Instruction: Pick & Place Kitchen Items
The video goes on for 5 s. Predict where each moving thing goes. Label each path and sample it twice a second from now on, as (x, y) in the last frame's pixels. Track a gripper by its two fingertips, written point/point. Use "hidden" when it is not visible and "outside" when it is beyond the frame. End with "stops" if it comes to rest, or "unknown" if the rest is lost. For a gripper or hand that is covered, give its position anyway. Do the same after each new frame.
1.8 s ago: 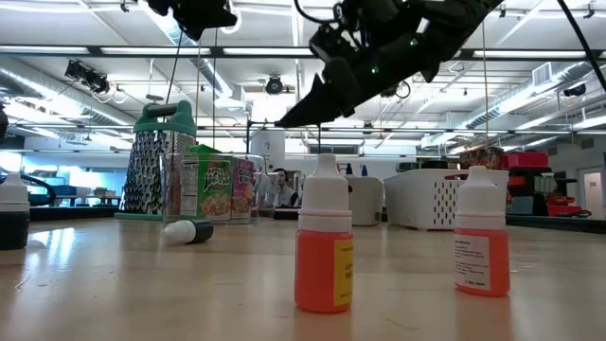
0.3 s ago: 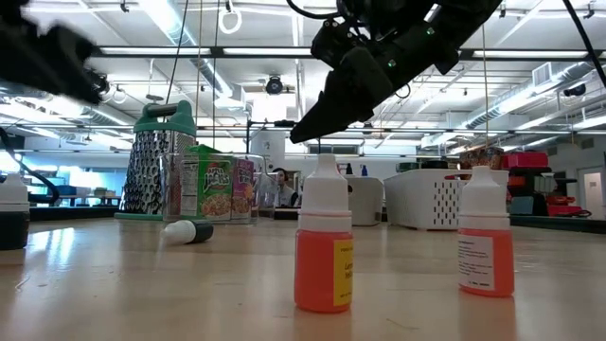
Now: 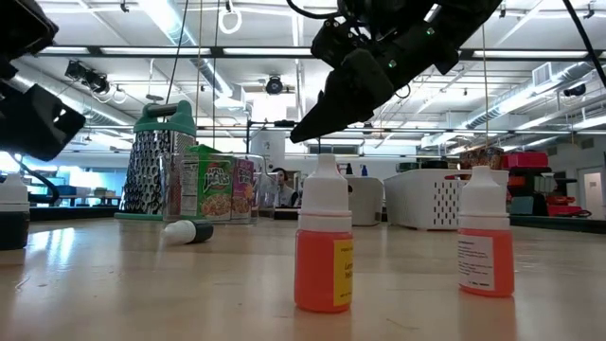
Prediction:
dark dropper bottle with white cap: (11, 214) (11, 214) (11, 214) (11, 214) (11, 214) (11, 214) (18, 208) (133, 115) (251, 84) (282, 86) (285, 89)
robot's left gripper: (57, 149)/outside (74, 160)/(25, 143) (71, 162)/(17, 149) (65, 161)/(10, 143) (62, 172)/(4, 157) (56, 193)/outside (44, 208)/outside (150, 113)/(144, 109) (257, 76)/(259, 71) (299, 78)/(301, 74) (298, 82)/(301, 76)
robot's right gripper: (293, 136)/(292, 139) (294, 137)/(292, 140) (294, 137)/(292, 140) (293, 137)/(292, 140) (293, 137)/(292, 140) (293, 137)/(292, 140) (293, 136)/(292, 139) (287, 128)/(287, 132) (272, 96)/(272, 104) (272, 96)/(272, 105) (274, 104)/(275, 108)

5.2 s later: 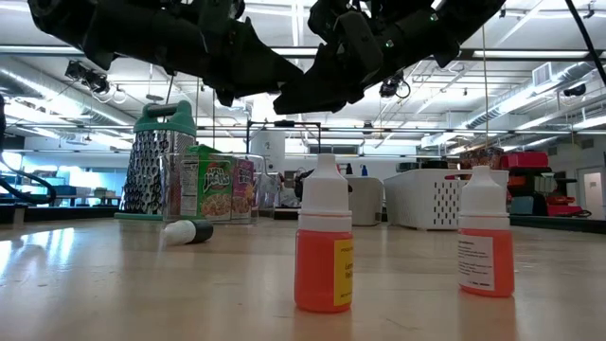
dark dropper bottle with white cap: (286, 89) (289, 91) (320, 140) (344, 160) (347, 167) (347, 168) (347, 168) hidden hidden hidden hidden
robot's left gripper: (298, 82)/(301, 76) (296, 87)/(301, 78) (291, 91)/(300, 80) (294, 90)/(302, 75) (287, 83)/(291, 66) (134, 135)/(120, 109) outside outside outside outside outside
robot's right gripper: (275, 106)/(275, 110) (277, 110)/(277, 113) (308, 159)/(312, 160) (339, 174)/(344, 173) (338, 191)/(344, 189) (336, 190)/(346, 187) (336, 190)/(346, 187) (332, 186)/(341, 182) (322, 177)/(331, 176) (309, 166)/(316, 169) (308, 166)/(316, 169)

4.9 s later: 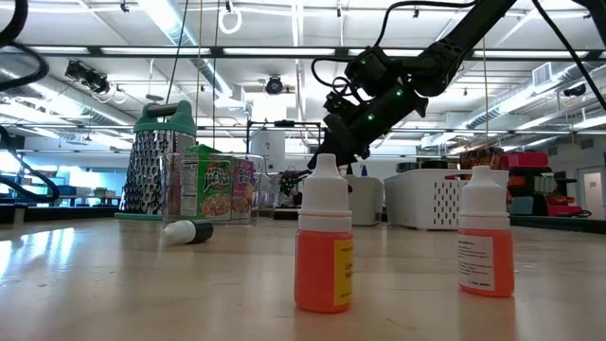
dropper bottle with red label: hidden hidden hidden hidden (168, 183) (263, 147) (280, 119) (281, 109) stops
robot's left gripper: outside outside outside outside (193, 190)/(192, 194) (277, 147)/(281, 150) (295, 110)/(298, 114) (291, 106)/(295, 111) (288, 107)/(292, 113) stops
robot's right gripper: (308, 166)/(316, 169) (308, 166)/(317, 169) (314, 174)/(322, 177) (313, 173)/(321, 176) (304, 163)/(313, 168) (300, 162)/(305, 167) (287, 102)/(281, 120) (279, 103)/(277, 118) (279, 102)/(277, 117) (276, 102)/(277, 118) (276, 96)/(276, 115)

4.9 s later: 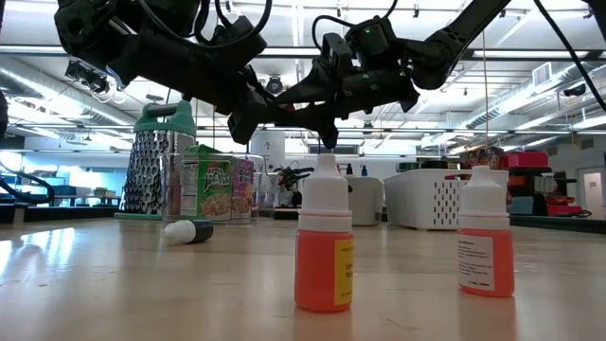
dropper bottle with red label: (282, 110) (283, 109) (285, 111) (286, 115) (293, 131) (327, 155) (356, 170) hidden hidden hidden hidden
robot's left gripper: (285, 110)/(288, 116) (288, 110)/(292, 116) (288, 110)/(292, 117) (285, 109)/(291, 119) (279, 110)/(288, 122) (280, 121)/(290, 129) (291, 122)/(299, 128) (302, 120)/(308, 123) (308, 127)/(307, 125) (270, 150)/(268, 150) (202, 165)/(195, 155)
robot's right gripper: (275, 98)/(276, 116) (277, 98)/(277, 115) (277, 101)/(278, 113) (280, 106)/(280, 116) (285, 125)/(286, 132) (326, 159)/(330, 162) (351, 179)/(356, 180) (329, 164)/(337, 166) (308, 139)/(312, 146) (296, 114)/(292, 122) (291, 103)/(287, 113)

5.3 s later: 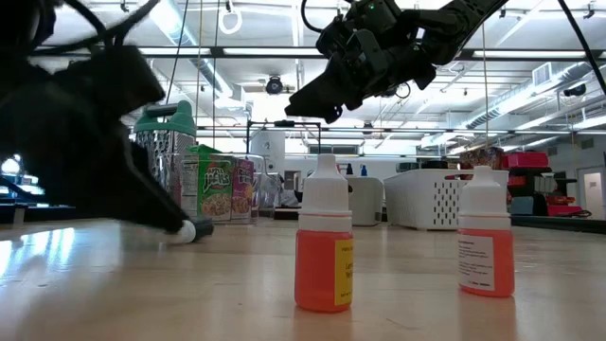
dark dropper bottle with white cap: (187, 230) (208, 232) (241, 223) (285, 193) (298, 183) (311, 173) (320, 165) (320, 164) (321, 164) (323, 155) (334, 163)
robot's left gripper: (187, 221)/(181, 224) (198, 244)/(198, 248) (226, 229)/(228, 231) (272, 199)/(276, 200) (299, 171)/(303, 173) (313, 165)/(316, 168) (312, 164)/(317, 166) (312, 164)/(319, 167) (310, 164)/(322, 167) (278, 122)/(286, 123) (274, 95)/(280, 95)
robot's right gripper: (291, 101)/(286, 111) (290, 103)/(286, 112) (295, 132)/(298, 139) (305, 149)/(309, 149) (332, 175)/(331, 170) (323, 166)/(319, 163) (322, 165)/(319, 163) (323, 165)/(320, 164) (325, 168)/(323, 167) (321, 161)/(323, 158) (348, 174)/(352, 172)

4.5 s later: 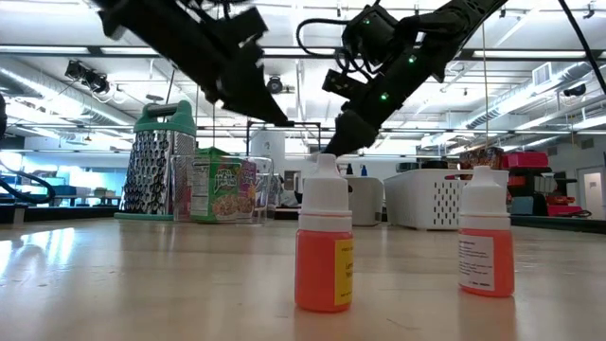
dark dropper bottle with white cap: (323, 155) (334, 163) (345, 170) (349, 175) hidden hidden hidden hidden hidden hidden hidden
robot's left gripper: (278, 122)/(286, 123) (274, 95)/(280, 95) (275, 93)/(281, 93) (276, 93)/(281, 93) (276, 94)/(281, 93) (276, 94)/(281, 93) (287, 85)/(290, 80) (288, 80)/(287, 68) (278, 86)/(272, 76) (258, 77)/(247, 66) (259, 65)/(248, 50)
robot's right gripper: (321, 161)/(323, 158) (348, 174)/(352, 172) (348, 174)/(356, 172) (346, 174)/(355, 171) (338, 174)/(346, 174) (301, 138)/(306, 141) (280, 95)/(278, 98) (298, 104)/(295, 114) (399, 112)/(368, 128) outside/(445, 2) (439, 57)/(413, 74)

